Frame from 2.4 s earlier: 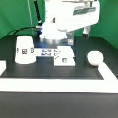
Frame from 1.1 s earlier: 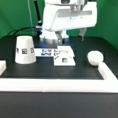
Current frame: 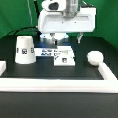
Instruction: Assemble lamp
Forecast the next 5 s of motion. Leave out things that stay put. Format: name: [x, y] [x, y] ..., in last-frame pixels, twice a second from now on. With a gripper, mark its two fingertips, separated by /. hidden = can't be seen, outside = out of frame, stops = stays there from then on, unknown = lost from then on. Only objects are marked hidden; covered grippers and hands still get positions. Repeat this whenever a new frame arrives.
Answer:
white square lamp base: [65, 57] [65, 57] [65, 57] [65, 57] [65, 57] [65, 57] [65, 57] [68, 60] [71, 63] stops
gripper: [57, 44]/[75, 43] [57, 45]/[75, 44] [54, 45]/[71, 45] [56, 47]/[73, 46] [56, 50]/[73, 50] [57, 52]/[70, 51] [58, 52]/[70, 51] [60, 54]/[73, 53] [64, 57]/[77, 56] stops

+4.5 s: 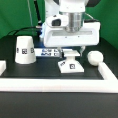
white square lamp base: [71, 63] [72, 63] [77, 68] [83, 71] [86, 73] [93, 75] [94, 75] stops
gripper: [64, 57]/[77, 56] [64, 57]/[78, 57] [70, 63]/[85, 62] [74, 65]/[90, 64] [78, 67]/[94, 66] [87, 73]/[104, 71] [87, 73]/[105, 72] [82, 69]/[103, 67] [80, 57]/[100, 55] [83, 57]/[103, 55] [88, 56]/[107, 54]

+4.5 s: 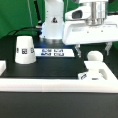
white light bulb: [95, 58] [95, 58] [95, 58] [95, 58] [96, 58] [95, 58] [95, 58] [95, 58] [95, 58] [94, 57] [93, 54]
gripper: [83, 57]/[103, 55] [88, 56]/[107, 54] [90, 56]/[108, 54] [90, 57]/[108, 55] [88, 56]/[105, 55] [88, 56]/[105, 55] [88, 57]/[105, 56] [87, 58]/[104, 58] [85, 59]/[101, 59] [86, 59]/[100, 60] [85, 57]/[99, 56]

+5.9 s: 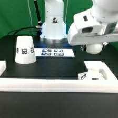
white light bulb: [94, 46] [93, 41] [95, 40] [93, 39] [93, 38] [93, 37] [94, 36] [95, 38] [98, 41] [98, 42] [98, 44]
gripper: [85, 50]/[100, 48] [84, 45]/[99, 43] [87, 42]/[103, 41] [85, 41]/[101, 40] [85, 38]/[101, 37] [85, 38]/[100, 37] [86, 35]/[101, 35] [87, 37]/[102, 37] [90, 40]/[105, 40] [90, 40]/[106, 40] [90, 43]/[105, 43]

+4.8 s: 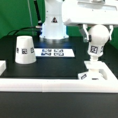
white square lamp base: [94, 75] [93, 75] [93, 75] [93, 75] [93, 75] [92, 75] [92, 75] [92, 75] [92, 75] [90, 75] [90, 75]
white light bulb: [98, 42] [97, 46] [96, 48] [96, 49] [95, 49] [94, 49] [92, 49] [93, 49] [93, 48] [91, 48] [92, 48]
gripper: [90, 41]/[105, 41] [90, 45]/[105, 45] [89, 48]/[104, 48] [88, 48]/[105, 48] [89, 40]/[107, 41] [86, 40]/[104, 41] [84, 43]/[102, 43] [90, 44]/[108, 41] [87, 46]/[106, 43] [86, 46]/[101, 43] [85, 46]/[102, 44]

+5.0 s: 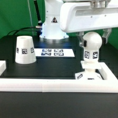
white square lamp base: [90, 75] [93, 75] [94, 75] [94, 75] [94, 75] [94, 75] [94, 75] [94, 75] [94, 75] [94, 75] [94, 74]
white light bulb: [92, 48] [95, 48] [96, 48] [96, 49] [96, 49] [95, 49] [95, 49] [95, 49] [95, 49] [96, 49] [97, 49]
gripper: [85, 46]/[102, 44] [87, 45]/[107, 44] [87, 44]/[107, 46] [88, 44]/[104, 47] [87, 44]/[107, 47] [85, 45]/[109, 46] [85, 46]/[108, 44] [87, 47]/[106, 44] [88, 48]/[102, 43] [89, 48]/[100, 43] [89, 48]/[100, 44]

